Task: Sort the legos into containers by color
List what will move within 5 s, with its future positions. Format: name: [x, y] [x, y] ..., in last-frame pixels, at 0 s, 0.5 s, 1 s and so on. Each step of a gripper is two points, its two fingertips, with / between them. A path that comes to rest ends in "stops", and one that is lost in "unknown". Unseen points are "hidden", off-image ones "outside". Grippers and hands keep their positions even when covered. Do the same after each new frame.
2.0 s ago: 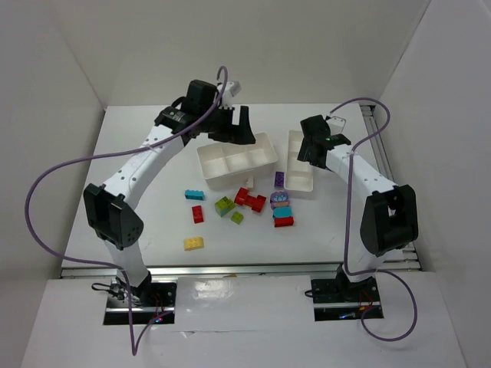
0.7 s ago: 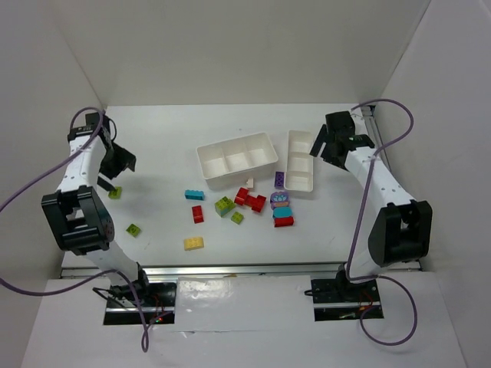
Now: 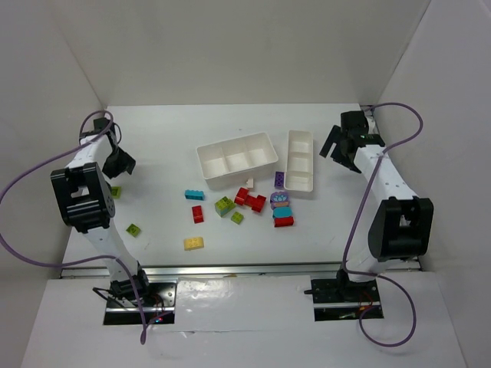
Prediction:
small lime green brick: [115, 192] [117, 192] [124, 190] [132, 186] [177, 163] [208, 158] [213, 172] stops
small lime green brick: [134, 230] [134, 230] [134, 230] [134, 230] [134, 230] hidden [134, 230] [134, 230] [134, 230] [137, 225] [141, 217]
robot's left gripper: [109, 189]/[127, 174] [105, 189]/[123, 174] [114, 193]/[131, 180] [124, 194]/[130, 189] [179, 156]/[187, 153] [203, 152]/[218, 149] [183, 159]/[204, 154] [127, 230]/[145, 210] [128, 239]/[143, 221] [134, 233]/[143, 221] [150, 194]/[157, 188]

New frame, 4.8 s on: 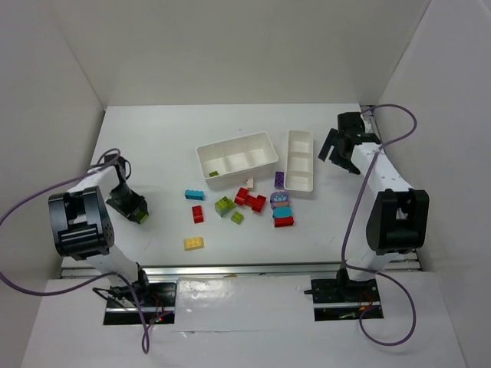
small lime green brick: [141, 217] hidden hidden [210, 163] stops
teal rectangular brick: [194, 195] [194, 195] [194, 195] [194, 195] [194, 195] [194, 195] [188, 194] [207, 153] [229, 143] [239, 155] [242, 158]
robot's left gripper: [139, 221]/[145, 215] [195, 138]/[203, 136] [202, 155]/[220, 153] [190, 158]/[211, 157] [178, 205]/[197, 195] [183, 200]/[196, 186] [189, 198]/[194, 191] [192, 145]/[197, 143] [231, 145]/[236, 144] [226, 148]/[244, 146] [202, 174]/[225, 174]
robot's right gripper: [326, 160]/[349, 170] [327, 153]/[350, 164] [329, 150]/[353, 161] [330, 150]/[353, 161] [320, 150]/[344, 160] stops

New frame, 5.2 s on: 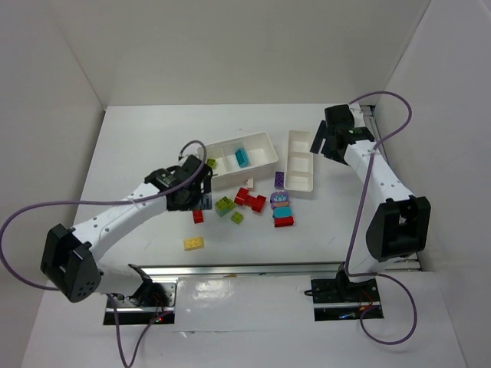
red rectangular brick: [198, 214] [198, 214] [193, 215] hidden hidden [261, 148] [253, 158] stops
yellow brick: [193, 243] [193, 243] [193, 243] [193, 243] [193, 243] [193, 243] [193, 243] [193, 243] [193, 243] [198, 242] [215, 234]
robot's left gripper: [182, 207]/[206, 206] [178, 222]/[199, 216] [187, 221]/[200, 217] [187, 180]/[196, 177] [241, 147]/[250, 146] [250, 145]/[269, 142] [224, 158]/[245, 159] [179, 240]/[204, 238] [177, 251]/[201, 247] [189, 247]/[212, 247] [208, 231]/[229, 235]
robot's right gripper: [319, 153]/[344, 161] [316, 152]/[340, 161] [316, 154]/[340, 162] [315, 154]/[340, 162] [319, 154]/[343, 163] [321, 155]/[346, 163] [320, 156]/[345, 164] [312, 157]/[337, 164] [313, 156]/[337, 164] [313, 156]/[337, 164] [311, 160]/[336, 167]

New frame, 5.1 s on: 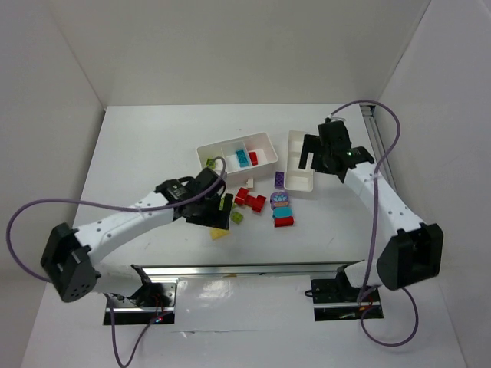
yellow brick: [219, 232] hidden hidden [218, 230] [217, 227] hidden hidden hidden [307, 140] [300, 144] [301, 142]
robot's left gripper: [205, 222]/[227, 226] [170, 182]/[193, 173] [156, 174]/[178, 162] [149, 172]/[169, 158] [151, 172]/[170, 158] [151, 170]/[170, 156] [149, 170]/[168, 156] [150, 165]/[168, 151] [155, 166]/[173, 154] [159, 164]/[177, 152] [165, 163]/[184, 153]
robot's right gripper: [303, 164]/[329, 168] [234, 231]/[251, 212] [223, 244]/[232, 222] [221, 233]/[229, 216] [213, 236]/[220, 218] [214, 240]/[219, 229] [215, 226]/[220, 219] [281, 142]/[290, 142] [302, 138]/[311, 140] [295, 138]/[311, 140] [297, 131]/[318, 134]

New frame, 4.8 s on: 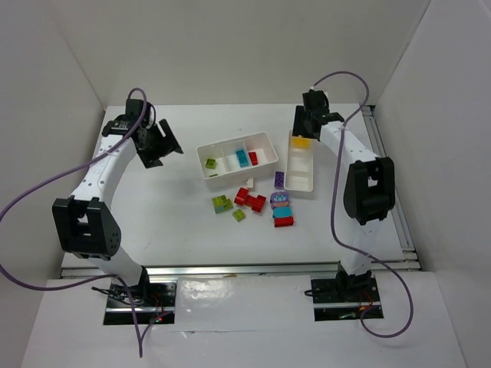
purple rectangular brick: [279, 179] [279, 179] hidden [279, 179] [279, 179] [279, 179] hidden [315, 181] hidden hidden hidden
robot's left gripper: [163, 163]/[181, 152] [172, 167]/[192, 160] [180, 172]/[202, 167] [180, 170]/[202, 165] [182, 169]/[204, 164] [181, 168]/[203, 163] [182, 168]/[204, 163] stops
robot's right gripper: [298, 133]/[314, 135] [266, 174]/[290, 172] [274, 194]/[285, 195] [286, 179]/[291, 180] [275, 177]/[293, 180] [275, 181]/[283, 182] [300, 156]/[308, 158] [307, 168]/[327, 178] [283, 175]/[302, 178] [268, 197]/[291, 195] [271, 202]/[288, 200]

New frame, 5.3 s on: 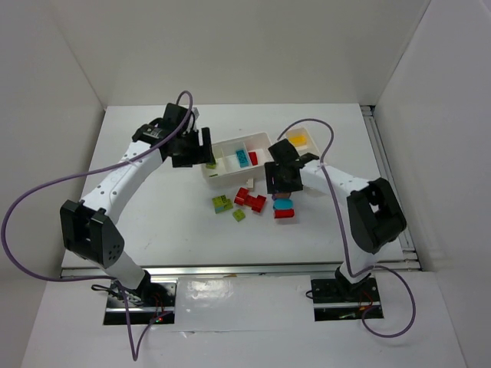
rounded purple printed brick: [281, 192] [286, 175] [286, 175] [286, 174] [284, 179] [285, 179] [296, 175] [312, 174] [318, 176] stops
teal, red and tan brick stack: [283, 206] [286, 191] [283, 191] [282, 190] [279, 194] [272, 205] [265, 211] [263, 210] [264, 207] stops
robot's left gripper: [193, 165]/[214, 162] [236, 181]/[253, 183] [263, 192]/[276, 190] [270, 191]/[283, 188] [273, 190]/[279, 189] [269, 203]/[274, 202] [258, 212]/[264, 212] [256, 208]/[264, 207] stops
robot's right gripper: [272, 192]/[289, 190] [277, 172]/[295, 175] [276, 171]/[293, 176] [275, 170]/[292, 176] [274, 171]/[291, 178] [275, 178]/[290, 186] [279, 176]/[295, 183] [309, 169]/[325, 177] [311, 169]/[331, 176] [317, 170]/[323, 172] [318, 165]/[324, 167]

